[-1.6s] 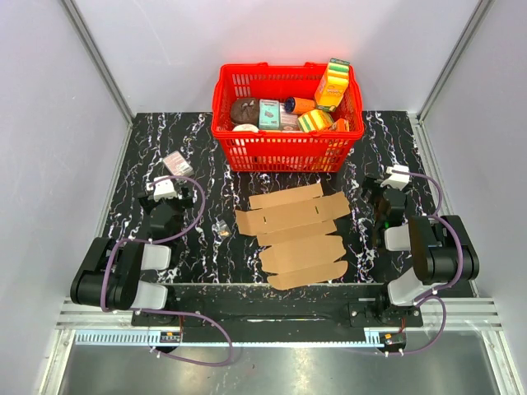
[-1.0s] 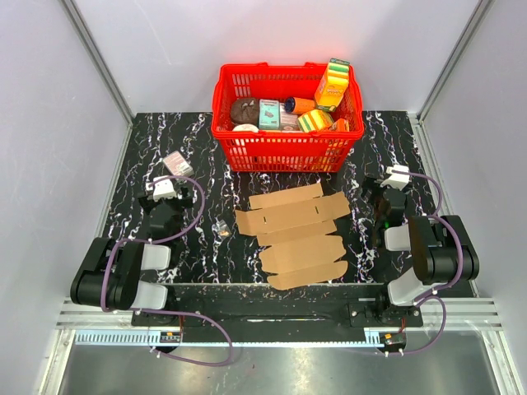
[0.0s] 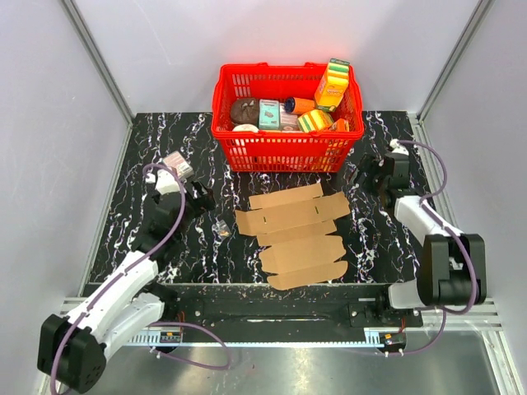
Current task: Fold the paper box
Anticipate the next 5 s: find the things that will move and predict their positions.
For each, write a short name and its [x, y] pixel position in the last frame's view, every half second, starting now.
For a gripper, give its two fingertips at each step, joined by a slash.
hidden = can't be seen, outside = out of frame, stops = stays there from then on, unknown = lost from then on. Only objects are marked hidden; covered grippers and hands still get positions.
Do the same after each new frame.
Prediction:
brown cardboard box blank: [296, 235] [296, 235] [296, 235] [292, 236] [290, 234] [290, 240] [291, 246] [292, 250] stops
left gripper: [196, 183]/[214, 204] [208, 187]/[223, 212] [218, 191]/[232, 218] [220, 191]/[233, 218] [220, 192]/[233, 218] [217, 194]/[230, 222] [214, 197]/[227, 225] [213, 199]/[226, 229] [232, 208]/[238, 239] [273, 219]/[267, 252] [284, 224]/[278, 255]
right gripper: [354, 183]/[366, 156] [346, 191]/[359, 170] [338, 199]/[352, 184] [336, 204]/[346, 196] [333, 206]/[340, 203] [340, 216]/[346, 214] [346, 226]/[352, 224] [343, 228]/[358, 241] [329, 196]/[348, 203] [320, 191]/[340, 198] [313, 198]/[331, 202]

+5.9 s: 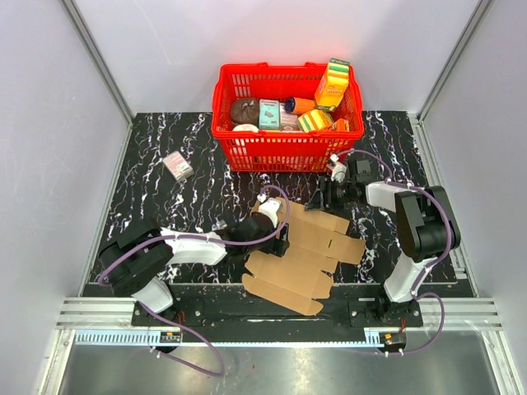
brown cardboard box blank: [297, 253] [297, 255] [295, 257] [290, 259] [280, 255] [271, 251] [269, 249] [275, 258] stops
left gripper: [287, 225]/[281, 256] [286, 226]/[280, 256] [284, 227]/[278, 258] [281, 228]/[276, 259] [280, 226]/[274, 259] [260, 208]/[261, 240] [253, 205]/[250, 234] [254, 202]/[251, 219] [265, 208]/[251, 219] [272, 211]/[250, 218] [274, 210]/[251, 217]
right gripper: [306, 208]/[324, 210] [302, 215]/[320, 213] [306, 222]/[319, 219] [308, 227]/[317, 222] [306, 228]/[314, 224] [302, 227]/[309, 225] [296, 223]/[307, 223] [296, 228]/[310, 227] stops

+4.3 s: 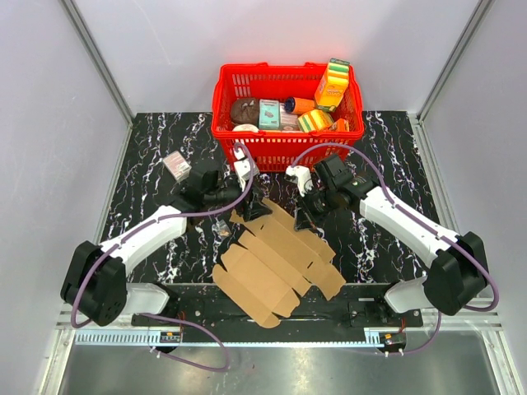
brown cardboard box blank: [278, 259] [278, 259] [278, 259] [280, 258] [277, 253] [273, 249] [270, 247] [268, 242] [274, 245] [276, 248] [278, 251]
left gripper: [271, 211]/[250, 219] [273, 211]/[250, 218] [274, 209]/[252, 216] [276, 207]/[258, 216] [279, 198]/[265, 210] [280, 194]/[269, 207] [281, 194]/[272, 207] [279, 190]/[270, 214] [250, 209]/[240, 229] [251, 221]/[239, 240] [252, 231]/[239, 249]
right gripper: [296, 229]/[311, 227] [296, 229]/[311, 227] [296, 228]/[312, 227] [297, 226]/[312, 225] [295, 219]/[310, 219] [293, 214]/[308, 214] [292, 211]/[307, 211] [291, 208]/[306, 208] [292, 213]/[308, 214] [292, 216]/[311, 217] [293, 219]/[314, 220]

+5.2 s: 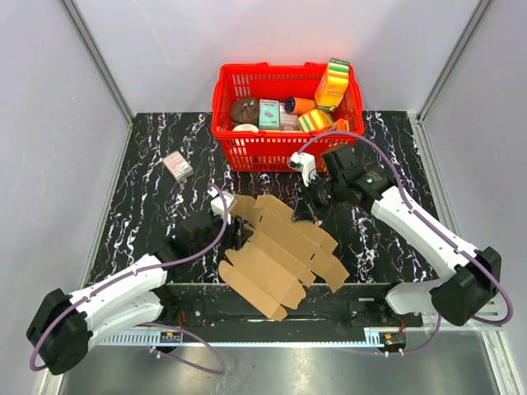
brown cardboard box blank: [278, 251] [279, 251] [280, 251] [281, 251] [281, 248] [277, 242] [275, 236] [274, 232] [274, 233] [272, 244] [288, 247]
left gripper: [253, 231]/[239, 249] [253, 232]/[239, 249] [254, 231]/[237, 249] [254, 226]/[235, 248] [253, 232]/[235, 247] [254, 224]/[243, 241] [259, 223]/[252, 237] [265, 220]/[255, 230] [261, 215]/[246, 214] [252, 209]/[237, 209] [225, 206]/[235, 232]
right gripper: [292, 220]/[314, 221] [291, 221]/[315, 221] [291, 221]/[315, 221] [290, 221]/[315, 221] [289, 216]/[313, 216] [285, 209]/[307, 209] [279, 200]/[300, 200] [276, 190]/[295, 194] [274, 190]/[294, 193] [281, 193]/[296, 199] [297, 207]/[308, 213]

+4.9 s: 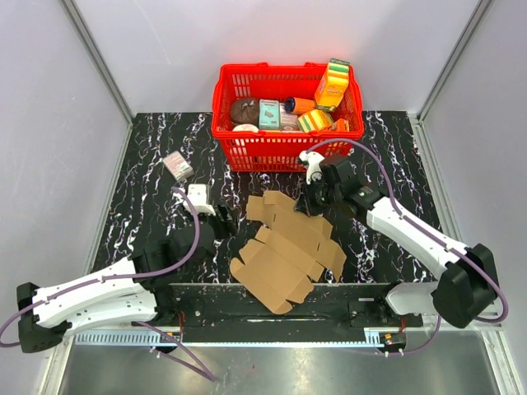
brown cardboard box blank: [287, 249] [295, 228] [296, 235] [295, 240] [293, 237] [289, 243] [288, 246] stops
left gripper: [225, 206]/[236, 231] [223, 207]/[233, 235] [221, 211]/[231, 235] [220, 211]/[230, 237] [216, 210]/[226, 235] [215, 206]/[226, 232] [216, 207]/[227, 233] [225, 207]/[232, 231] [246, 206]/[237, 224] [255, 205]/[245, 221] [260, 209]/[251, 227]
right gripper: [295, 209]/[307, 214] [309, 196]/[316, 207] [306, 202]/[317, 214] [303, 209]/[316, 223] [297, 217]/[312, 228] [295, 223]/[304, 235] [293, 221]/[301, 232] stops

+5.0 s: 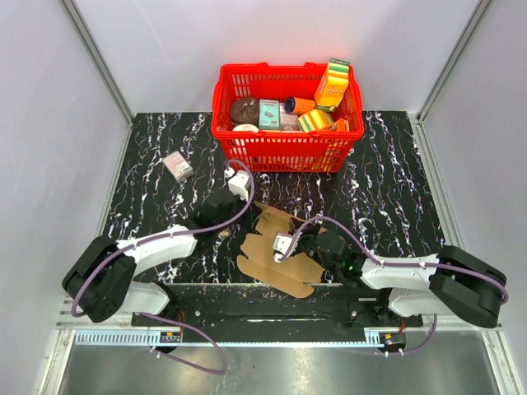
left gripper: [260, 210]/[251, 227] [260, 207]/[249, 223] [256, 203]/[245, 218] [247, 203]/[241, 214] [248, 205]/[240, 216] [249, 209]/[241, 219] [249, 210]/[241, 220] [251, 211]/[243, 219] [256, 214]/[246, 221] [261, 218]/[249, 226] [262, 224]/[250, 231]

